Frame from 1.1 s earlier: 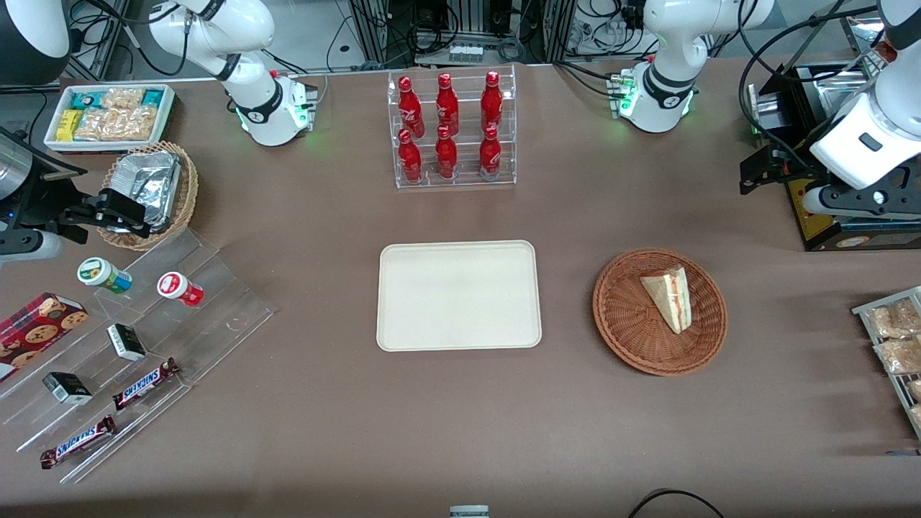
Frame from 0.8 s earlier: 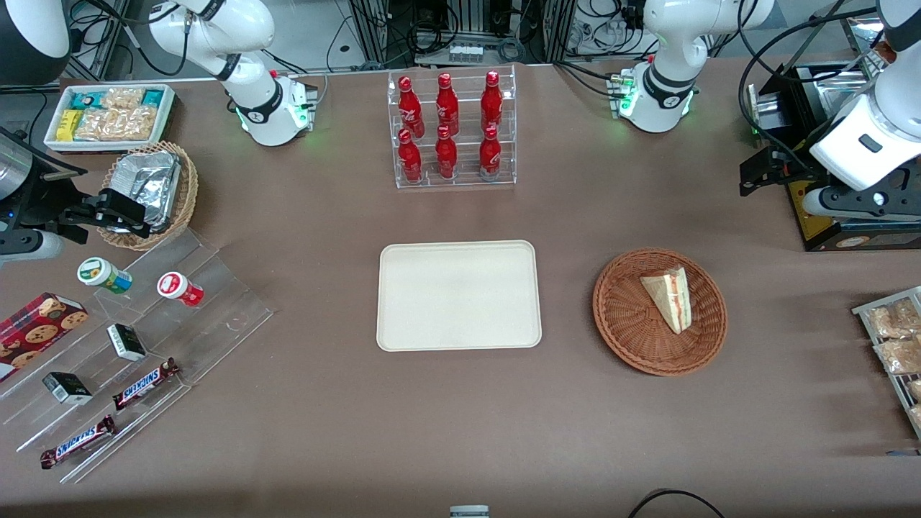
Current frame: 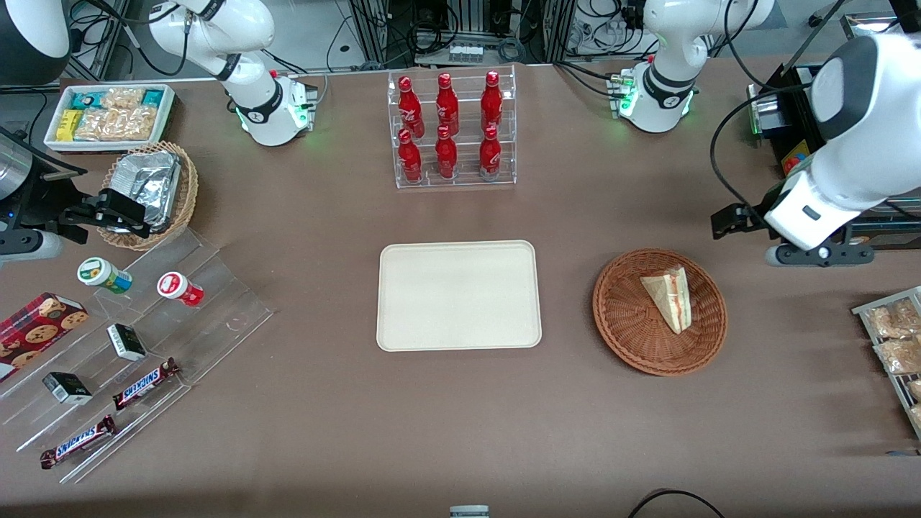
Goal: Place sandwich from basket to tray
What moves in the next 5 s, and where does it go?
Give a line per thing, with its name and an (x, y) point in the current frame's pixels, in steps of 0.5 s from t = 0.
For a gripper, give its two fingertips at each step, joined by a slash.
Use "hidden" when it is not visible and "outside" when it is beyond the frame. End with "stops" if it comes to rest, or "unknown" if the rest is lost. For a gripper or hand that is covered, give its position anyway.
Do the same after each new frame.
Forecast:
wedge sandwich: (669, 298) (669, 298) (669, 298) (669, 298) (669, 298) (669, 298) (670, 298) (675, 294) (688, 283) (645, 281) (589, 281)
gripper: (717, 234)/(768, 233) (696, 253)/(743, 249) (683, 267)/(723, 255) (666, 288)/(699, 268) (654, 285)/(687, 267) (655, 287)/(689, 270) (658, 288)/(680, 276) (674, 279)/(683, 275) (692, 262)/(698, 259) (631, 244)/(638, 243) (570, 241)/(577, 241)

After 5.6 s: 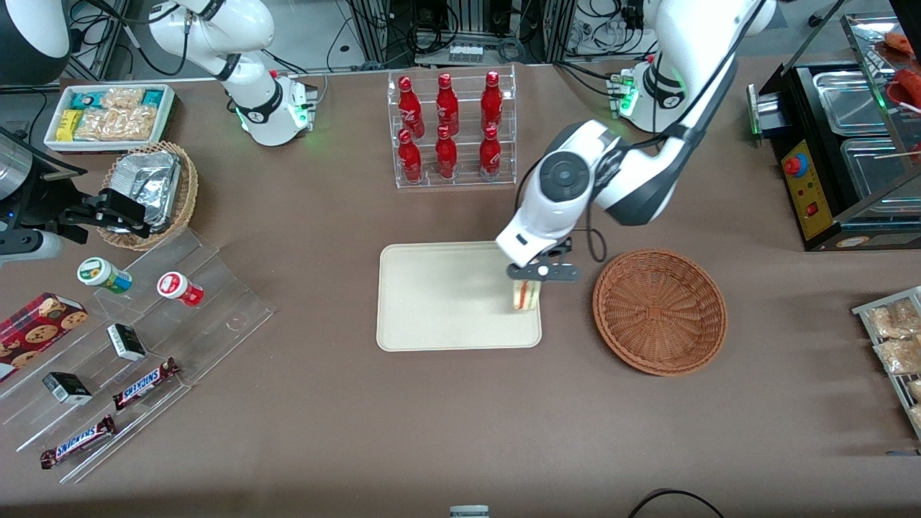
wedge sandwich: (525, 282) (512, 292) (496, 291) stops
gripper: (528, 257)/(535, 257) (510, 270)/(517, 270) (495, 270)/(501, 269) (494, 270)/(500, 270) (489, 275)/(501, 275) (474, 279)/(513, 275) (487, 273)/(529, 266) (542, 272)/(588, 256) (565, 255)/(614, 235) (628, 235)/(686, 218) (718, 206)/(784, 196)

